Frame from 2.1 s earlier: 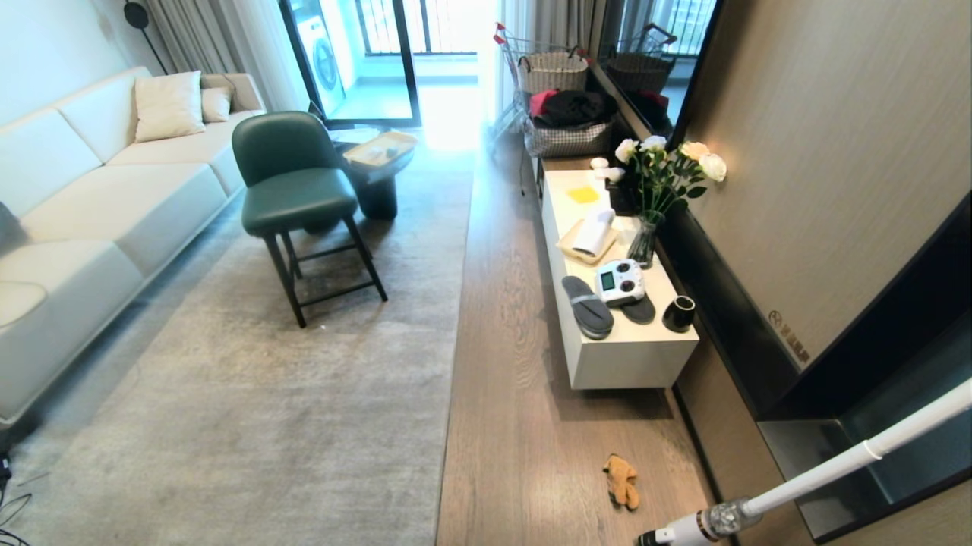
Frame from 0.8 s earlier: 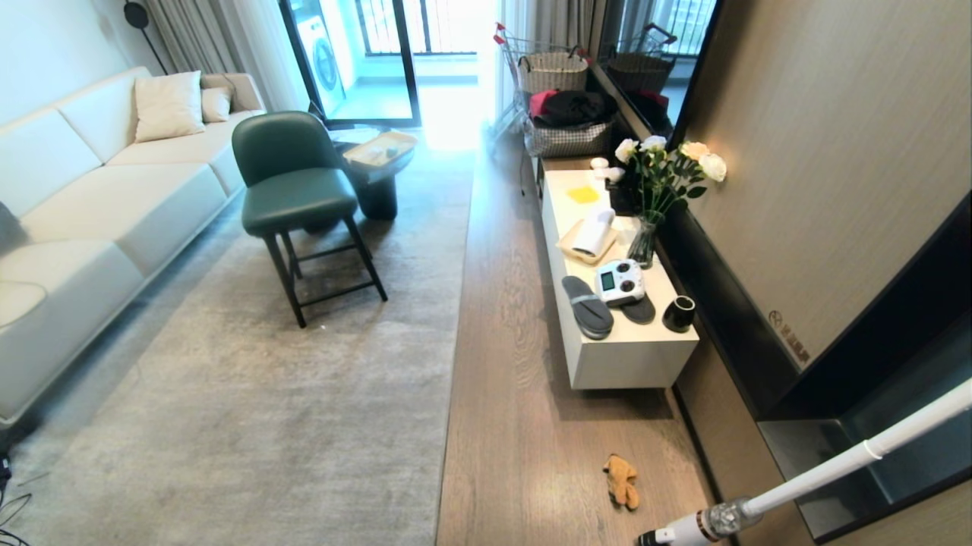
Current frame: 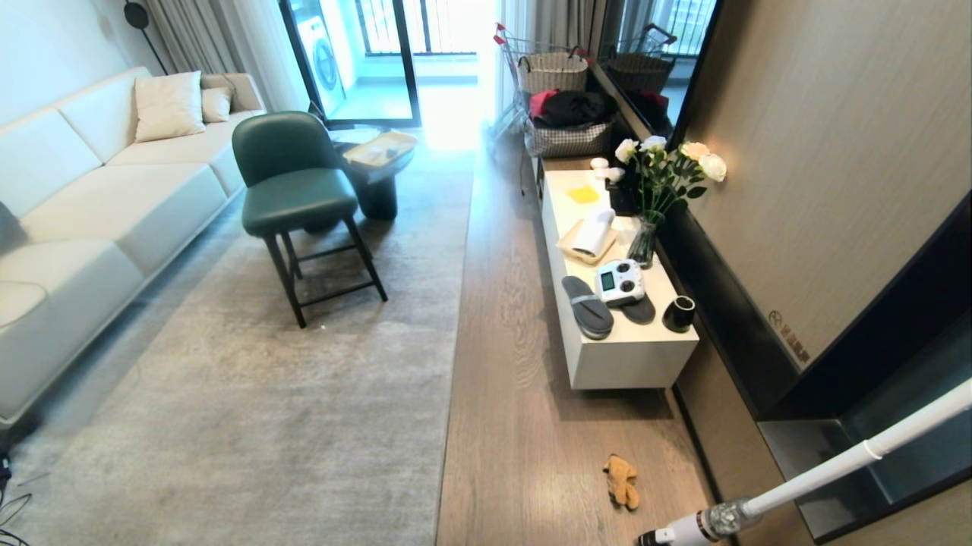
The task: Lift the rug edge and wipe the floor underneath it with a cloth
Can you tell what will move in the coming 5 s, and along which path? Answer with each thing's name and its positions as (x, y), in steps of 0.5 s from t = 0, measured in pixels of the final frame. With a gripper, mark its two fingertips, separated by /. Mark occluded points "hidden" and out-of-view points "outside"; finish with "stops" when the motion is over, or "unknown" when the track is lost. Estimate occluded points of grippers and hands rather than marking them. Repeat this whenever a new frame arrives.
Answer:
orange cloth with gray trim: (621, 481) (622, 480) (624, 477) (626, 474) (628, 471) (633, 465) (637, 456) (644, 445) (650, 434) (656, 425) (657, 423)

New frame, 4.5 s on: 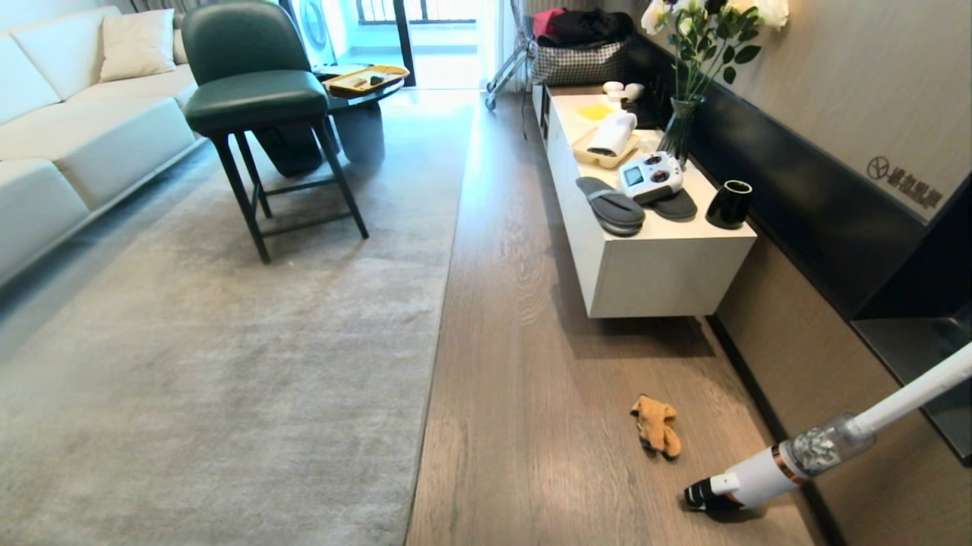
orange cloth with gray trim: (656, 425) (657, 423) (658, 422) (658, 422) (658, 422) (658, 415) (662, 397) (666, 375) (673, 353) (683, 332) (693, 311)

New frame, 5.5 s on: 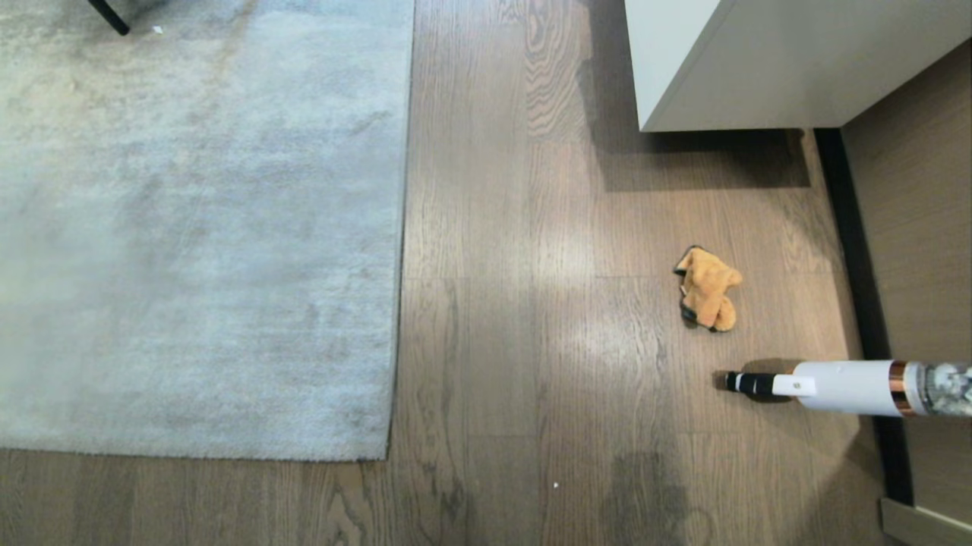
orange cloth with gray trim: (708, 288) (725, 267) (747, 244) (777, 221) (815, 195) (826, 188) (833, 185) stops

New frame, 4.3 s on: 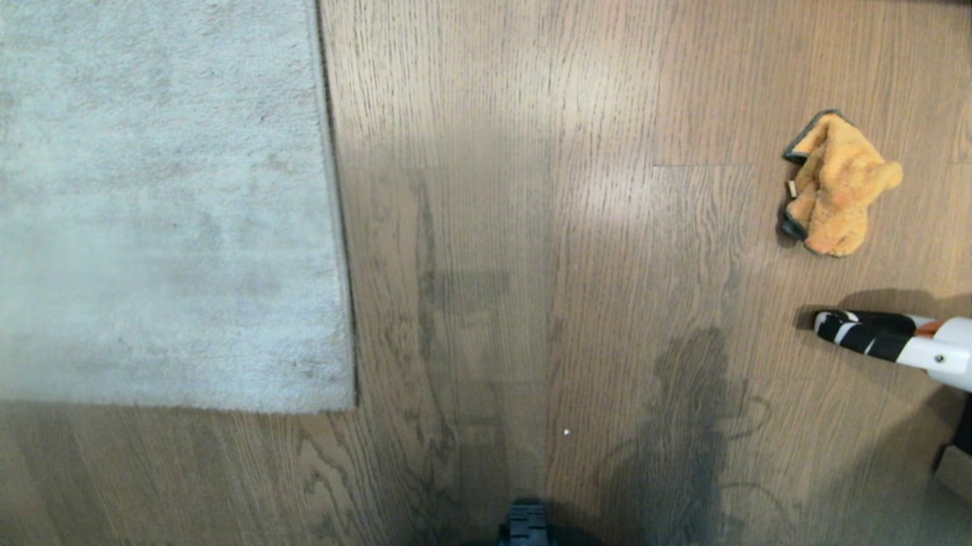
right gripper: outside outside outside (947, 435)/(951, 429) (910, 406)/(914, 400) (877, 370)/(882, 364) (847, 345)/(851, 339) (836, 336)/(841, 330) (818, 304)/(823, 298) (811, 268)/(815, 262) (808, 232)/(813, 226)

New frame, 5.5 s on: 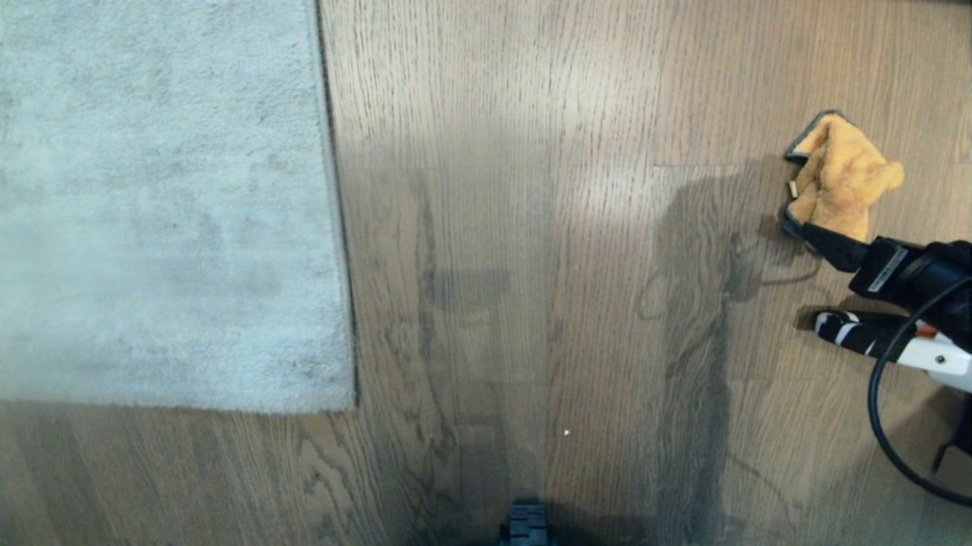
right gripper: (799, 231)/(803, 224) (788, 222)/(793, 216) (799, 197)/(864, 196) (799, 183)/(883, 190) (796, 173)/(890, 182) (799, 173)/(894, 181) (810, 184)/(892, 186) (810, 183)/(893, 184) (815, 183)/(874, 184) (822, 184)/(851, 185) (842, 187)/(852, 187)

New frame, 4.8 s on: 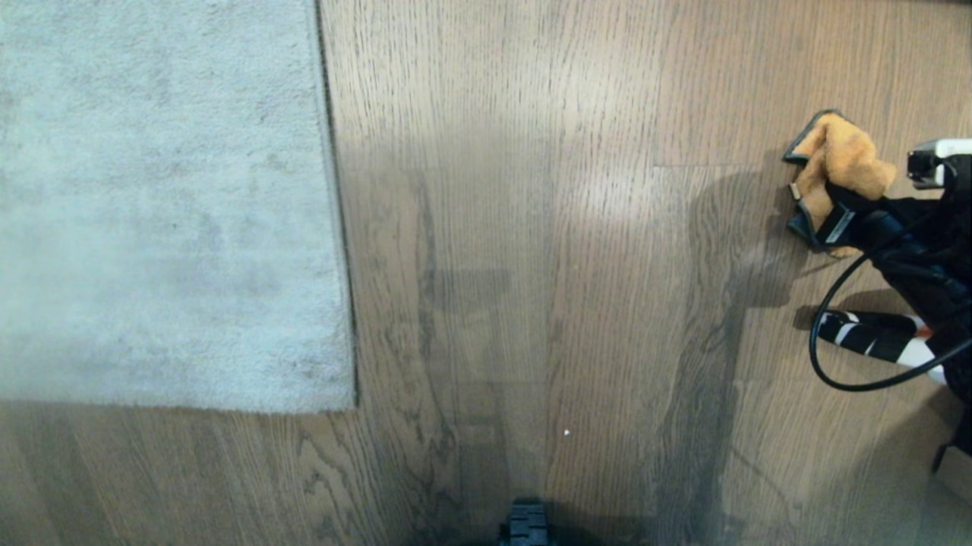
orange cloth with gray trim: (835, 179) (867, 190) (899, 202) (923, 234) (942, 279) (943, 339) (936, 403) (929, 468) (929, 486) stops
right gripper: (826, 185)/(837, 185) (865, 191)/(875, 189) (903, 196)/(914, 194) outside outside outside outside outside outside outside outside

